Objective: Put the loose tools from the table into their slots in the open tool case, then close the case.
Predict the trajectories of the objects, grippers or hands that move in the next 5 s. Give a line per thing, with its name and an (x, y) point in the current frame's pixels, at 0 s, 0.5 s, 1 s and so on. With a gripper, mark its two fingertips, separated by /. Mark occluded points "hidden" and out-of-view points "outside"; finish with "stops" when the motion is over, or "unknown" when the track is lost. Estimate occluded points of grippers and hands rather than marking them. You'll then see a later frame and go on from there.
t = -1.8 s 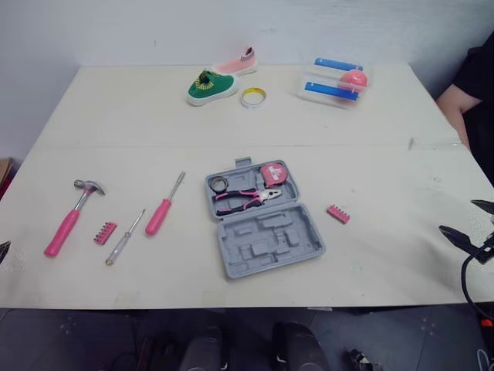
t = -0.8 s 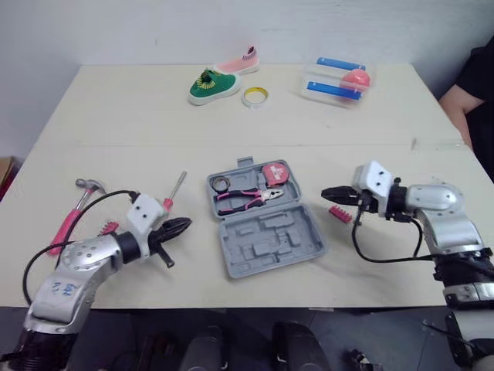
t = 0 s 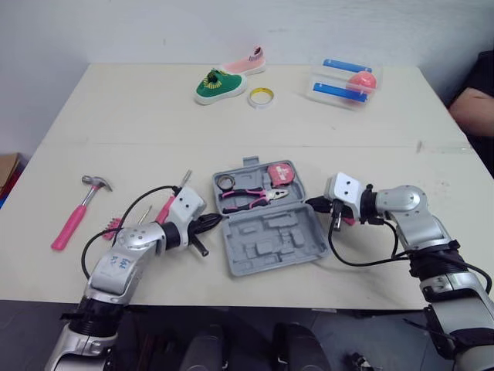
grey tool case: (269, 218) (269, 224) (268, 228) stops
clear tester screwdriver: (131, 234) (132, 234) (132, 234) (130, 236) (127, 238) (127, 238) (127, 238) (128, 237) (129, 237) (169, 222) (222, 200)
left gripper: (221, 216)/(222, 218) (223, 215)/(224, 218) (202, 211)/(205, 216) (110, 193)/(124, 206) outside outside (116, 235)/(145, 247) (125, 232)/(153, 243) (133, 231)/(147, 238) (171, 218)/(174, 223) (237, 205)/(237, 213)
right gripper: (305, 201)/(305, 203) (308, 212)/(308, 214) (330, 219)/(329, 224) (426, 211)/(411, 230) (479, 216)/(446, 242) (427, 207)/(403, 240) (376, 198)/(359, 238) (350, 196)/(337, 241) (347, 197)/(334, 244) (357, 201)/(343, 245) (371, 208)/(357, 248)

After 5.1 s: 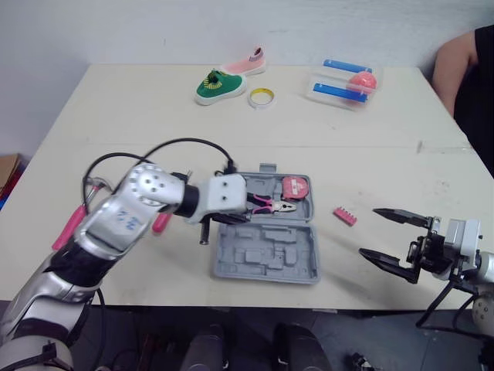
grey tool case: (268, 228) (268, 228) (266, 226) (265, 224) (265, 222) (266, 220) (267, 218) (265, 218) (264, 219) stops
clear tester screwdriver: hidden (255, 226) (258, 224) (257, 222) (257, 220) (258, 217) (258, 216) (257, 216) (255, 216) stops
left gripper: (253, 212)/(251, 220) (257, 224)/(256, 230) (262, 223)/(260, 228) (258, 219)/(257, 225) (259, 213)/(258, 218) (263, 204)/(263, 208) (265, 198)/(266, 201) (261, 206)/(262, 210) (258, 214)/(259, 218) (240, 193)/(242, 200) (106, 204)/(133, 220)
right gripper: (372, 209)/(359, 250) (360, 211)/(344, 252) (359, 210)/(342, 250) (357, 209)/(340, 250) (359, 212)/(342, 252) (363, 218)/(346, 257) (367, 223)/(349, 260) (366, 220)/(348, 258) (365, 217)/(347, 255) (371, 213)/(353, 251) (399, 205)/(380, 242)

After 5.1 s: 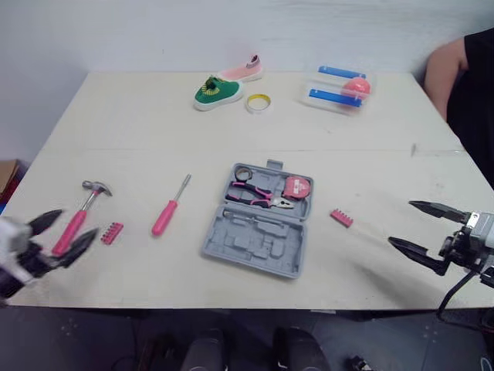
pink-handled hammer: (82, 215) (79, 215) (76, 217) (78, 216) (74, 219) (76, 218) (144, 223) (212, 229) (266, 233) (264, 231) (261, 229)
left gripper: (63, 210)/(99, 229) outside (0, 224)/(23, 233) (30, 223)/(67, 227) (53, 225)/(85, 229) (69, 224)/(80, 226) (136, 225)/(142, 230) (202, 226)/(204, 233) (256, 227)/(254, 235) (258, 225)/(257, 233) (260, 224)/(260, 231)
right gripper: (408, 202)/(387, 239) (469, 215)/(436, 243) (418, 192)/(391, 224) (359, 175)/(337, 217) (345, 182)/(328, 226) (334, 177)/(320, 226) (344, 189)/(330, 236) (354, 201)/(340, 245) (361, 211)/(347, 252) (362, 214)/(348, 255) (363, 216)/(348, 257)

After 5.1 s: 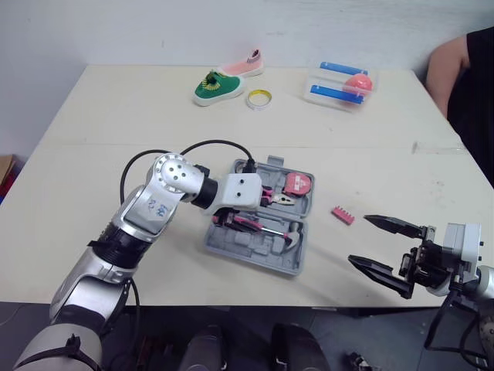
pink bit holder: hidden hidden hidden (119, 234) (121, 240) hidden hidden (107, 238) (104, 239) (106, 237) (107, 236)
left gripper: (261, 223)/(260, 230) (262, 224)/(261, 230) (263, 225)/(262, 230) (263, 230)/(263, 234) (255, 220)/(254, 229) (242, 192)/(242, 209) outside outside (59, 233)/(91, 244) (90, 230)/(119, 242) (100, 230)/(117, 237)
right gripper: (364, 216)/(348, 257) (364, 219)/(349, 260) (365, 222)/(350, 263) (367, 224)/(351, 264) (375, 221)/(358, 260) (405, 219)/(383, 254) (446, 223)/(418, 252) (440, 216)/(412, 246) (364, 195)/(347, 237) (339, 193)/(326, 239) (337, 189)/(323, 233)

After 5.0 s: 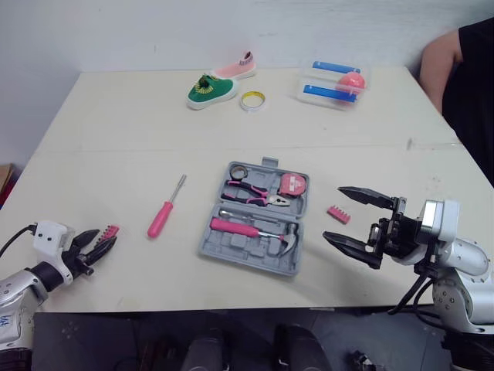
pink bit holder: (107, 236) (110, 225) (169, 231) (209, 234) (218, 233) (222, 233) (222, 233) (223, 233) (224, 233) (225, 235) (221, 236)
left gripper: (100, 230)/(117, 237) (108, 221)/(118, 226) (169, 228)/(173, 236) (209, 232)/(210, 241) (218, 231)/(218, 239) (224, 228)/(223, 241) (227, 222)/(225, 247) (225, 223)/(224, 239) (223, 224)/(223, 231) (223, 228)/(223, 231) (176, 214)/(189, 234)
right gripper: (337, 189)/(323, 233) (343, 191)/(327, 236) (350, 201)/(336, 243) (355, 210)/(342, 252) (353, 216)/(341, 258) (351, 213)/(337, 256) (347, 209)/(333, 253) (347, 212)/(334, 255) (347, 215)/(334, 257) (348, 215)/(335, 257) (397, 214)/(373, 245)

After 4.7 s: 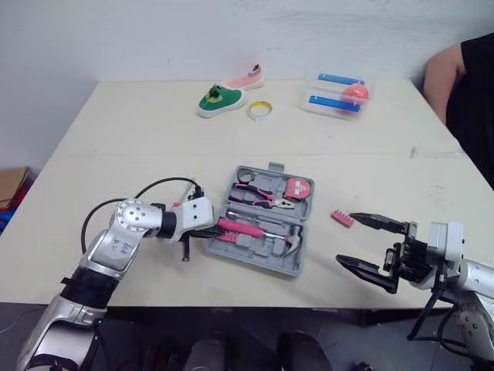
grey tool case: (262, 221) (253, 220) (252, 220) (251, 220) (251, 220) (252, 220) (253, 219) stops
clear tester screwdriver: (254, 219) (245, 219) (244, 219) (243, 219) (243, 218) (243, 218) (244, 218) stops
pink-handled hammer: (260, 233) (252, 233) (251, 234) (250, 234) (250, 233) (250, 233) (251, 233) stops
pink bit holder: (226, 236) (218, 237) stops
pink bit holder: (343, 218) (334, 215) (334, 214) (333, 214) (332, 213) (332, 213) (334, 212) (322, 213) (286, 241) (268, 250) (258, 244)
left gripper: (225, 230)/(225, 233) (144, 204)/(165, 235) (110, 199)/(139, 223) (110, 194)/(141, 218) (198, 194)/(213, 233) (212, 201)/(225, 241) (218, 203)/(228, 246) (222, 203)/(230, 249) (215, 214)/(221, 260) (203, 221)/(211, 264) (198, 223)/(208, 264)
right gripper: (349, 215)/(336, 257) (428, 214)/(398, 238) (435, 216)/(403, 234) (422, 214)/(393, 230) (356, 203)/(340, 226) (340, 206)/(328, 223) (337, 209)/(332, 219) (324, 208)/(322, 221) (289, 234)/(288, 249) (271, 243)/(270, 257) (260, 238)/(259, 251)

